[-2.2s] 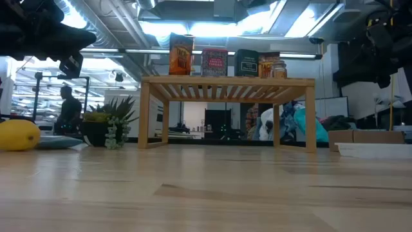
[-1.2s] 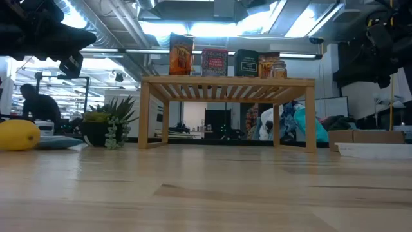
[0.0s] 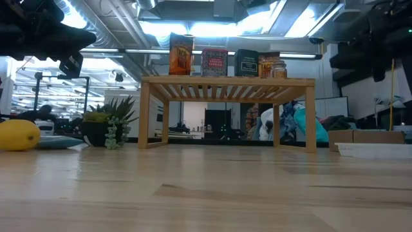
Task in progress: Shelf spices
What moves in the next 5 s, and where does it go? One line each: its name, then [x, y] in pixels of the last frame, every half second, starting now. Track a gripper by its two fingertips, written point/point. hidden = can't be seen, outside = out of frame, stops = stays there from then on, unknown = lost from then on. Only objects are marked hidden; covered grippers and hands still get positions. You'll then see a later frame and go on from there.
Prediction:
small glass spice jar: [279, 70] [279, 70] [279, 70] [279, 70] [279, 70] [279, 70] [279, 70] [279, 70] [279, 70] [278, 67] [281, 47]
robot's left gripper: [94, 40]/[94, 40] [98, 42]/[98, 42] [100, 43]/[100, 43] [104, 47]/[104, 47] stops
robot's right gripper: [331, 58]/[333, 62] [332, 61]/[334, 64] [331, 66]/[333, 71] [313, 69]/[318, 76] [306, 55]/[312, 59] [298, 57]/[304, 59] [291, 57]/[296, 62] [281, 65]/[284, 70] [275, 69]/[277, 73] [275, 67]/[277, 72] [277, 38]/[277, 47]

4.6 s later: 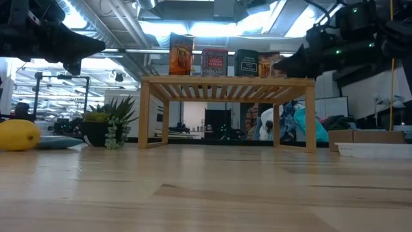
small glass spice jar: [278, 66] [281, 42] [250, 33] [202, 57] [169, 95] hidden hidden hidden [152, 136] stops
robot's left gripper: [104, 48]/[104, 48] [104, 48]/[104, 48] [103, 47]/[103, 47] [101, 49]/[101, 49] [103, 69]/[103, 69] [103, 76]/[103, 76] stops
robot's right gripper: [275, 62]/[276, 68] [279, 33]/[278, 44] [258, 21]/[260, 35] [187, 48]/[198, 60] [152, 92]/[167, 100] [146, 121]/[163, 125] [143, 133]/[166, 135] [131, 125]/[156, 130] [133, 101]/[159, 106] [142, 41]/[168, 42] [243, 15]/[261, 5]

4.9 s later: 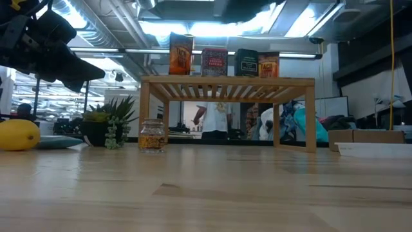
robot's right gripper: [225, 17]/[244, 6] [279, 24]/[297, 15] [289, 43]/[304, 30] outside [342, 27]/[348, 34] [340, 30]/[346, 40] [334, 37]/[341, 45] [299, 16]/[302, 22] [260, 32]/[262, 37] [260, 46]/[265, 48] [259, 47]/[262, 52]

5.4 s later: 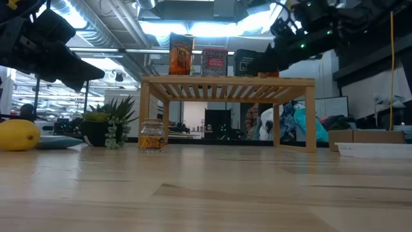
green black pepper tin: [247, 64] [247, 64] [246, 63] [245, 52] [249, 28] [223, 93] [184, 118] [181, 125] [179, 129] stops
robot's right gripper: [247, 64]/[250, 67] [242, 68]/[245, 73] [243, 68]/[243, 70] [242, 51]/[240, 57] [244, 38]/[241, 44] [214, 104]/[217, 106] [176, 127]/[180, 129] [171, 137]/[175, 137] [171, 148]/[182, 147] [178, 121]/[187, 125] [205, 75]/[211, 86]

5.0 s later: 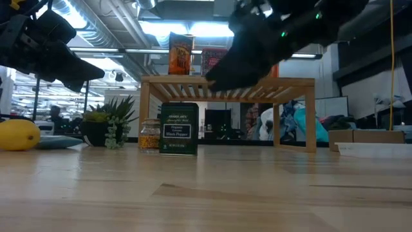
patterned smoked paprika tin: [214, 63] [214, 63] [214, 63] [214, 63] [212, 62] [210, 60] [224, 53] [256, 55] [250, 82] [234, 114] [227, 129]
robot's left gripper: [102, 76]/[102, 76] [109, 46]/[109, 46] [116, 39]/[116, 39] [121, 48]/[121, 48] [125, 63]/[125, 63] [124, 77]/[124, 77] [124, 80]/[124, 80] [124, 80]/[124, 80] [124, 80]/[124, 80] [124, 80]/[124, 80] [122, 85]/[122, 85]
robot's right gripper: [205, 75]/[211, 86] [227, 32]/[234, 41] [227, 49]/[236, 51] [222, 48]/[230, 53] [209, 64]/[216, 68] [209, 63]/[212, 66] [222, 53]/[222, 57] [254, 51]/[253, 57] [261, 109]/[264, 111] [233, 132]/[237, 133] [217, 133]/[221, 135]

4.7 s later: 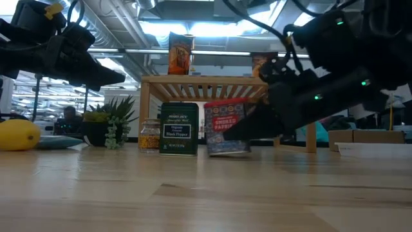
orange taco seasoning packet: [181, 55] [181, 55] [181, 55] [181, 55] [181, 55] [181, 55] [181, 55] [181, 54] [180, 52] [143, 47] [99, 68]
robot's left gripper: [123, 80]/[123, 80] [121, 89]/[121, 89] [123, 82]/[123, 82] [125, 74]/[125, 74] [143, 39]/[143, 39] [156, 24]/[156, 24] [158, 50]/[162, 52] [175, 55]/[180, 57] [179, 60]/[180, 60] [147, 51]/[147, 51] [94, 71]/[93, 70]
robot's right gripper: [223, 134]/[228, 135] [217, 137]/[224, 139] [218, 138]/[225, 143] [221, 103]/[227, 113] [227, 71]/[230, 85] [229, 75]/[231, 88] [227, 75]/[231, 87] [227, 75]/[232, 87] [227, 76]/[232, 88] [229, 80]/[233, 91] [229, 80]/[234, 92]

